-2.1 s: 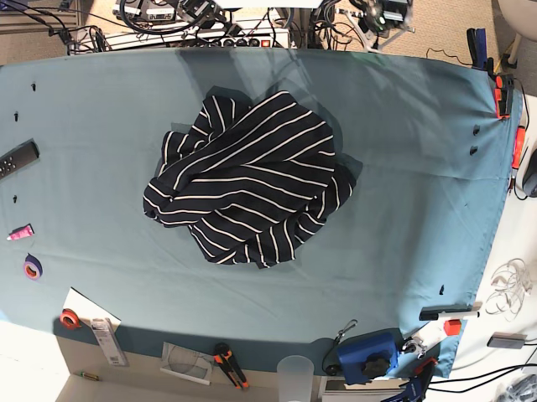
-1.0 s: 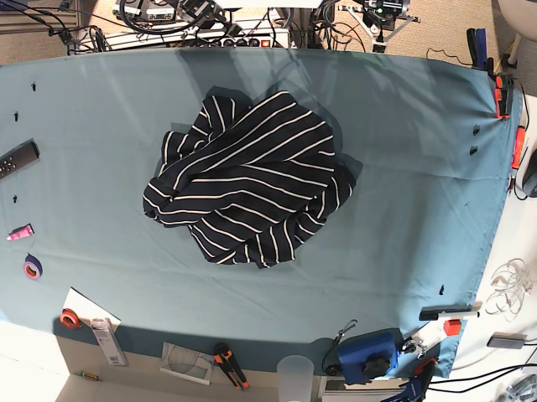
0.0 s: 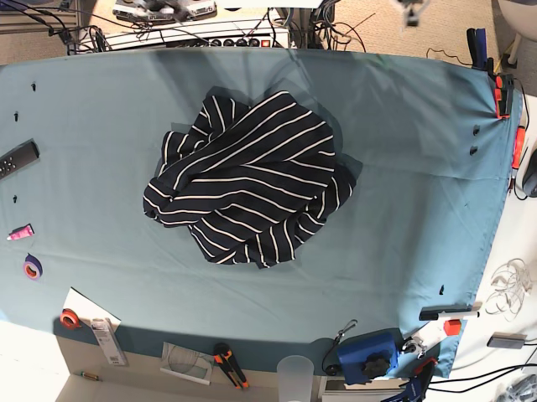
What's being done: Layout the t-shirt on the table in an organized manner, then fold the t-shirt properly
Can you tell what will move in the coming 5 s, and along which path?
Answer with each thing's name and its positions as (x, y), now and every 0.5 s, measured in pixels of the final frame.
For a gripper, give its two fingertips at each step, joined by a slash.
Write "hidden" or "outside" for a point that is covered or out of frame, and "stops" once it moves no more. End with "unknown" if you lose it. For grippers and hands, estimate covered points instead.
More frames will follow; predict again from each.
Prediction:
robot's left gripper: (403, 2)/(403, 2) (423, 3)/(423, 3) (431, 8)/(431, 7) (455, 64)/(455, 64) (461, 129)/(461, 129) (465, 149)/(430, 142) (451, 149)/(451, 149) (412, 149)/(393, 138) (429, 155)/(401, 141) stops
robot's right gripper: outside outside outside (145, 32)/(134, 39) (141, 88)/(129, 95) (133, 110)/(109, 123) (115, 122)/(115, 122) (107, 134)/(106, 134) (191, 89)/(178, 104) (226, 102)/(222, 123) (232, 121)/(225, 144)

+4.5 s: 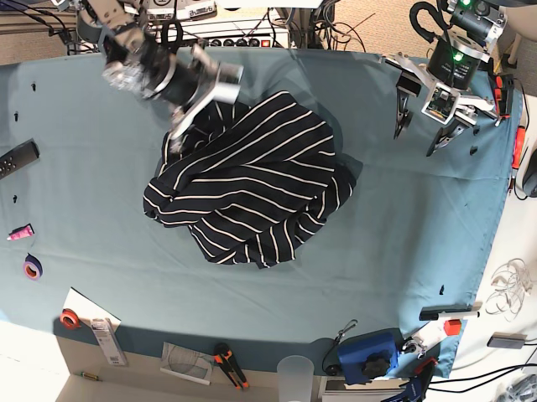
navy white-striped t-shirt: (250, 181) (250, 181) (250, 182) (251, 185) (247, 190) (226, 196) (218, 190) (218, 190) (217, 190) (224, 192) (243, 205)
robot's left gripper: (429, 155)/(401, 141) (429, 155)/(401, 141) (429, 155)/(401, 141) (429, 154)/(401, 141) (429, 154)/(401, 141) (423, 154)/(395, 140) (369, 177)/(343, 163) (364, 196)/(340, 191) (347, 185)/(326, 182) (332, 193)/(330, 193) (435, 256)/(433, 256)
robot's right gripper: (226, 102)/(222, 123) (232, 121)/(225, 144) (249, 94)/(245, 117) (282, 115)/(278, 137) (269, 172)/(268, 174) (94, 254)/(92, 255) (39, 214)/(37, 213) (42, 207)/(41, 206) (43, 206)/(41, 206) (46, 205)/(44, 205) (67, 232)/(66, 232)

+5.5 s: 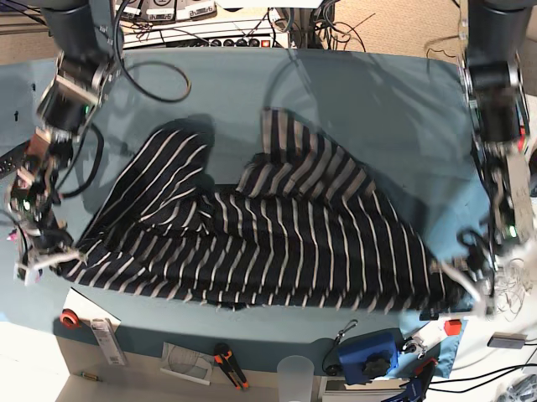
navy white-striped t-shirt: (259, 231) (263, 231) (263, 231) (263, 231) (263, 231) (263, 231) (264, 233) (267, 234) (271, 231) stops
robot's left gripper: (454, 299)/(452, 299) (466, 309)/(445, 310) (432, 311)/(418, 305) (387, 209)/(372, 198) (325, 174)/(312, 160) (322, 188)/(310, 174) (319, 179)/(315, 174) (372, 208)/(371, 207) (445, 201)/(444, 201) (433, 198)/(431, 197) (432, 200)/(431, 200)
robot's right gripper: (67, 264)/(66, 263) (81, 262)/(70, 258) (65, 295)/(53, 293) (66, 263)/(56, 261) (23, 204)/(14, 200) (24, 199)/(16, 195) (26, 197)/(17, 193) (49, 161)/(41, 159) (81, 152)/(74, 151) (163, 129)/(155, 132) (187, 129)/(180, 132)

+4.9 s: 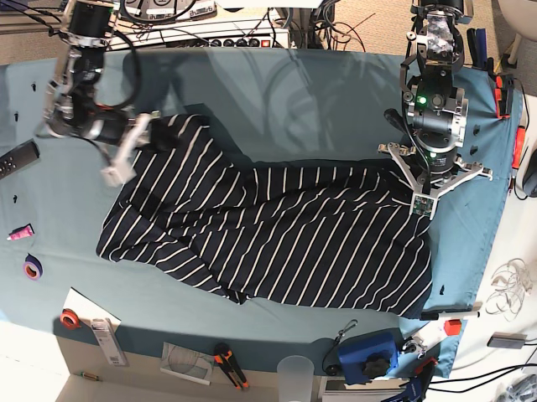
navy white-striped t-shirt: (272, 229) (273, 229) (273, 229) (273, 229) (273, 229) (273, 230) (275, 230) (277, 223) (274, 202) (272, 196) (268, 218)
robot's left gripper: (432, 200)/(431, 200) (428, 200)/(427, 199) (428, 196)/(427, 195) (428, 194)/(427, 194) (416, 194)/(414, 194) (416, 194)/(414, 194) (416, 194)/(414, 194) (414, 174)/(413, 174) (423, 139)/(422, 139) (448, 106)/(447, 105) (427, 187)/(426, 187)
robot's right gripper: (180, 130)/(171, 133) (179, 156)/(178, 156) (95, 198)/(95, 198) (113, 142)/(96, 147) (174, 122)/(156, 128) (198, 130)/(179, 137) (184, 161)/(182, 162) (106, 169)/(105, 169) (74, 137)/(73, 137) (84, 98)/(83, 98) (71, 150)/(70, 150)

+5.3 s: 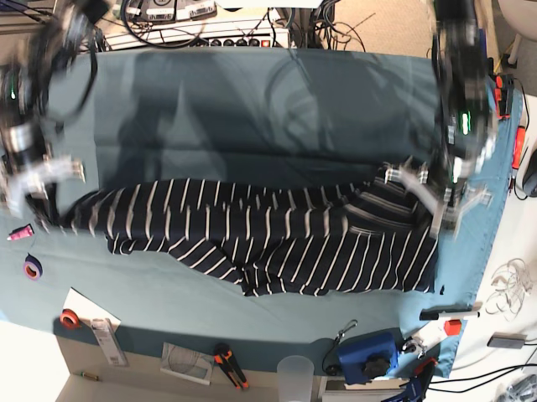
navy white-striped t-shirt: (266, 232) (244, 292) (260, 300) (257, 297) (224, 278) (191, 258) (173, 231) (166, 222) (173, 220) (185, 220) (205, 218)
robot's left gripper: (423, 231)/(422, 231) (430, 361)/(429, 361) outside (383, 327)/(382, 327) (388, 299)/(379, 298) (322, 304)/(309, 293) (238, 295)/(229, 278) (202, 264)/(201, 246) (201, 259)/(201, 242) (258, 267)/(256, 251) (340, 241)/(339, 240)
robot's right gripper: (58, 214)/(57, 214) (72, 350)/(71, 350) outside (120, 280)/(119, 280) (91, 192)/(90, 192) (68, 108)/(67, 108) (43, 57)/(42, 57) (51, 29)/(51, 29) (58, 36)/(58, 36) (58, 39)/(58, 39) (56, 53)/(56, 53)

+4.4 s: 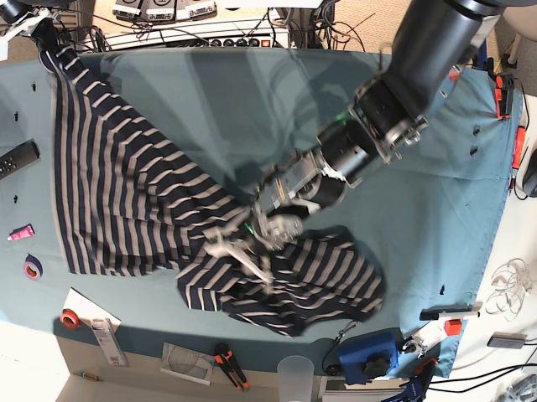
navy white-striped t-shirt: (181, 220) (201, 219) (221, 217) (233, 216) stops
robot's left gripper: (250, 271)/(248, 255) (333, 247)/(333, 246) (330, 226)/(330, 225) (271, 239)/(268, 235) (272, 271)/(260, 258) (299, 312)/(283, 303) (275, 281)/(267, 265) (280, 265)/(284, 244) (296, 278)/(299, 257) (280, 275)/(281, 255) (295, 263)/(300, 243)
robot's right gripper: (58, 39)/(58, 39) (57, 44)/(57, 44) (51, 87)/(51, 87) (74, 104)/(65, 104) (94, 94)/(83, 94) (132, 88)/(120, 92) (125, 91)/(124, 92) stops

